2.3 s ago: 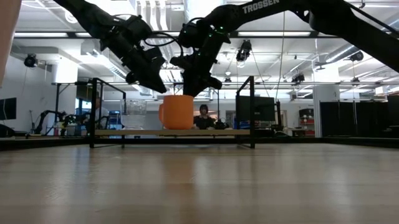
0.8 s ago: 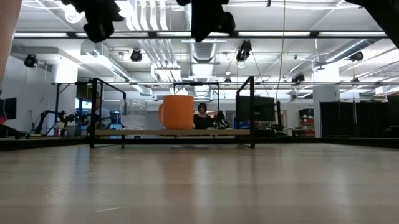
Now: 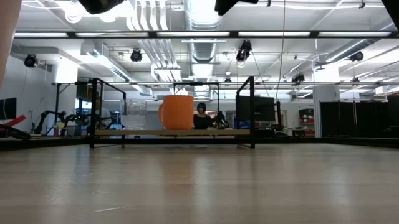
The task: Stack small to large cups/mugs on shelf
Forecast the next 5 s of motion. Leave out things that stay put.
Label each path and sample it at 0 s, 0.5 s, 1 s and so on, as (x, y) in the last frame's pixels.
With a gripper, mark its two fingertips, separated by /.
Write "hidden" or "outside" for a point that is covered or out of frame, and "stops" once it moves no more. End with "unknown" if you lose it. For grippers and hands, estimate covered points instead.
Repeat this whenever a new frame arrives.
tall tan cup: (6, 37) (6, 37) (6, 37) (8, 57) (59, 78) (158, 70) (193, 76) (209, 88) (215, 98) (215, 103) (215, 103)
robot's left gripper: outside outside outside outside (62, 34)/(62, 34) (173, 45)/(173, 45) (203, 59)/(203, 59) (213, 73)/(213, 73) (210, 82)/(210, 82) (211, 85)/(211, 85) (211, 85)/(211, 85)
robot's right gripper: (221, 12)/(223, 15) outside outside outside outside outside outside outside outside stops

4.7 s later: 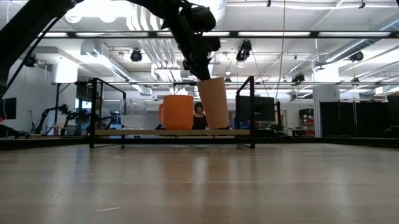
robot's left gripper: (211, 85)/(211, 85) (212, 85)/(212, 84) (214, 83)/(215, 83) (212, 83)/(212, 83) (183, 57)/(183, 57) (173, 63)/(173, 63) (188, 74)/(188, 74) (189, 78)/(190, 76) (188, 97)/(190, 96) (190, 92)/(192, 91) (189, 93)/(191, 92)

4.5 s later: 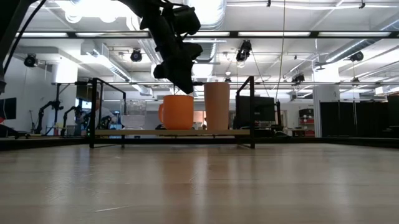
orange mug: (177, 113) (177, 113) (177, 113) (177, 112) (177, 112) (177, 111) (176, 110) (176, 115) (174, 119) (173, 123) (164, 124)
robot's left gripper: (190, 92)/(192, 91) (189, 93)/(191, 92) (188, 95)/(190, 94) (189, 94)/(189, 94) (183, 97)/(183, 97) (186, 92)/(186, 92) (181, 92)/(181, 92) (180, 85)/(180, 85) (176, 89)/(176, 89) (177, 85)/(177, 84) (172, 78)/(172, 76)

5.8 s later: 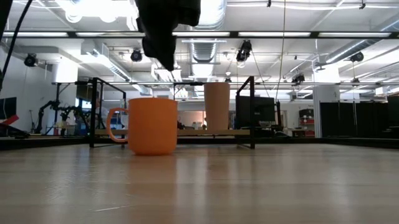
orange mug: (150, 126) (150, 126) (150, 126) (149, 126) (149, 123) (148, 121) (137, 107) (155, 95) (166, 96) (170, 103) (171, 109)
robot's left gripper: (169, 67)/(169, 62) (178, 95)/(182, 91) (182, 90)/(187, 86) (175, 97)/(181, 94) (172, 114)/(179, 112) (164, 102)/(164, 101) (121, 91)/(121, 91) (147, 82)/(147, 82) (163, 85)/(163, 85) (166, 93)/(166, 93) (165, 105)/(165, 105)

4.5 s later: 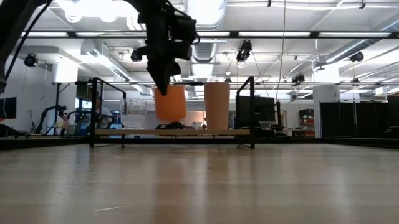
orange mug: (170, 103) (171, 109) (172, 112) stops
robot's left gripper: (166, 93)/(166, 93) (165, 105)/(165, 105) (170, 105)/(170, 105) (173, 103)/(171, 103) (165, 75)/(164, 72) (137, 4)/outside outside outside outside outside outside

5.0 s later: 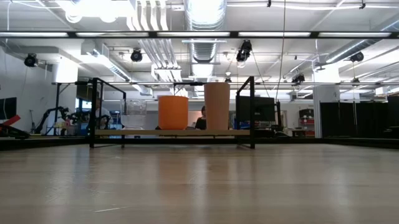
robot's left gripper: outside outside outside outside outside outside outside outside outside outside (89, 12)/(89, 12)
robot's right gripper: outside outside outside outside outside (293, 21)/(293, 21) (300, 20)/(300, 20) (313, 12)/(313, 12) (333, 3)/(333, 3) (330, 10)/(330, 10) (342, 4)/(342, 4)

